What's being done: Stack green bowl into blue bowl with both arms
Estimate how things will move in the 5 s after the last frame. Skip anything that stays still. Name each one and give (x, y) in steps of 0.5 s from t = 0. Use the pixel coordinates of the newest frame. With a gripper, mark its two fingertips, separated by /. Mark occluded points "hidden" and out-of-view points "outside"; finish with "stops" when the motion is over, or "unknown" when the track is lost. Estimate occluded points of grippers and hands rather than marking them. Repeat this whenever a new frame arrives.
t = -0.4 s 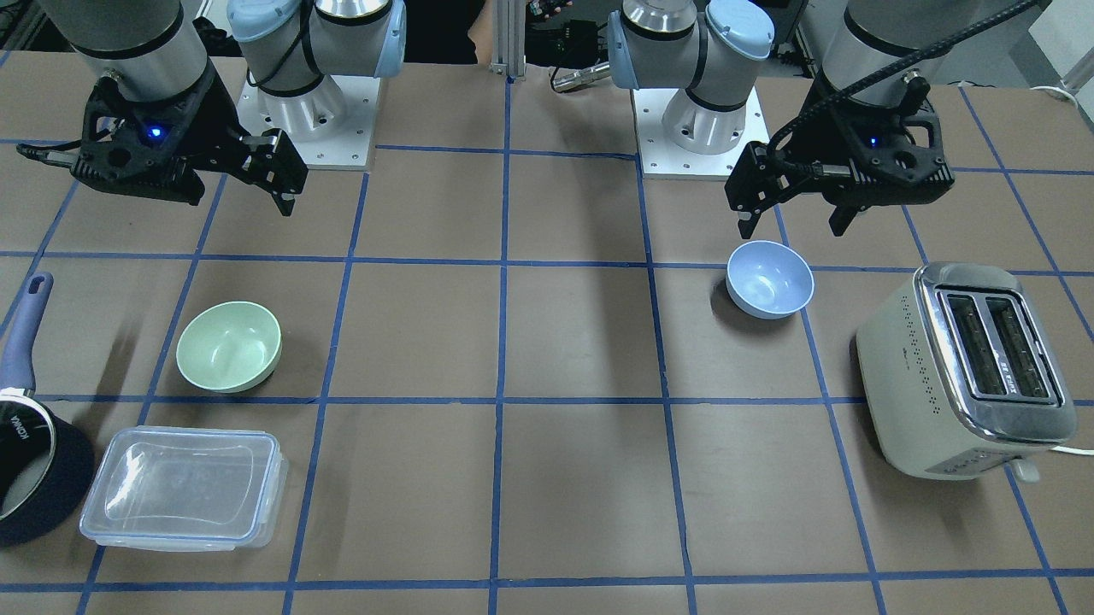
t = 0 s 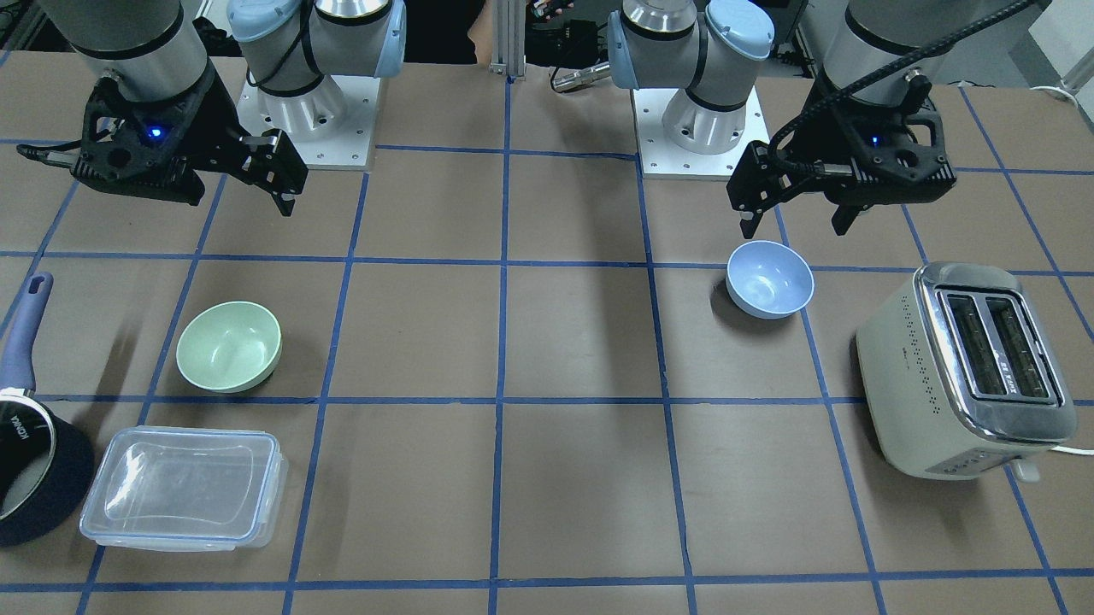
green bowl: (229, 345) (229, 345) (229, 345) (229, 345) (229, 345) (228, 345) (215, 348) (185, 343) (160, 338) (165, 338) (170, 338)
blue bowl: (769, 280) (769, 280) (769, 280) (769, 280) (769, 280) (769, 281) (766, 294) (661, 304) (562, 315) (539, 339) (516, 362)
robot's left gripper: (832, 230)/(748, 234) (826, 223)/(743, 227) (803, 222)/(730, 226) (785, 264)/(727, 270) (750, 270)/(700, 275) (735, 278)/(714, 279) (726, 291)/(723, 291) (629, 303)/(626, 303) (506, 309)/(503, 309) (477, 337)/(474, 337) (470, 356)/(465, 355)
robot's right gripper: (289, 210)/(205, 200) (275, 216)/(191, 205) (186, 267)/(116, 255) (176, 330)/(115, 320) (200, 350)/(147, 342) (212, 346)/(182, 342) (189, 346)/(185, 346) (147, 337)/(143, 336) (129, 338)/(126, 338) stops

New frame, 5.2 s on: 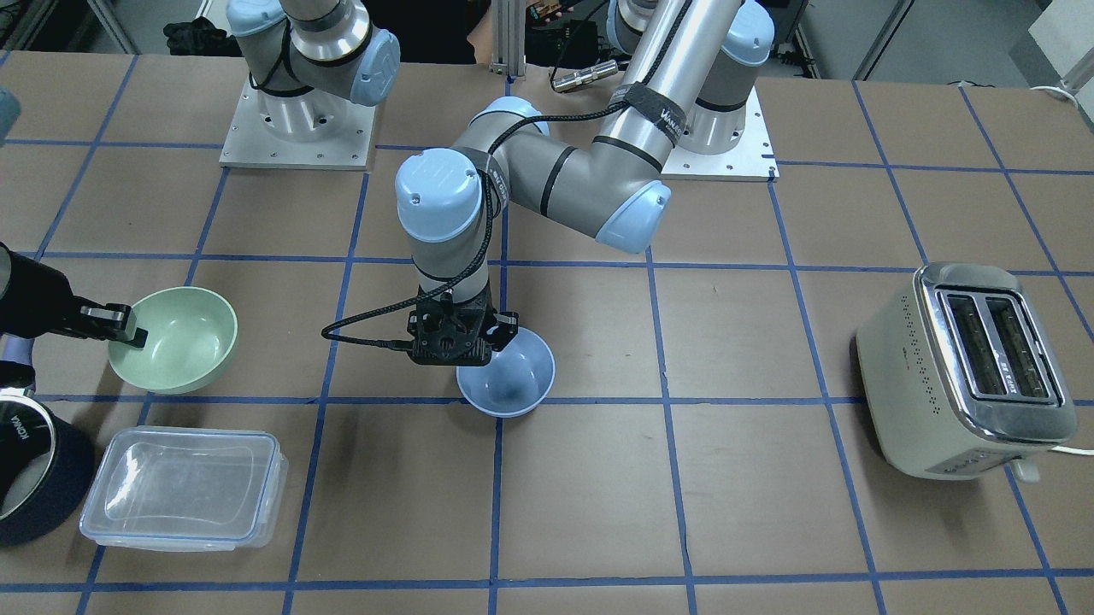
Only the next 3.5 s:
green bowl: (173, 338) (272, 332) (372, 325) (463, 321) (480, 338) (497, 355) (506, 364) (506, 364)
robot's left gripper: (479, 360)/(463, 360) (550, 357)/(484, 355) (721, 312)/(645, 303) (788, 231)/(706, 223) (803, 240)/(718, 234) (810, 240)/(726, 237) (804, 241)/(720, 237) (799, 243)/(716, 239)
robot's right gripper: (145, 339)/(141, 339) (180, 332)/(175, 332) (297, 319)/(293, 319) (427, 326)/(423, 326) (468, 340)/(464, 340) (473, 346)/(469, 346) (474, 355)/(435, 356) (403, 307)/(331, 303)

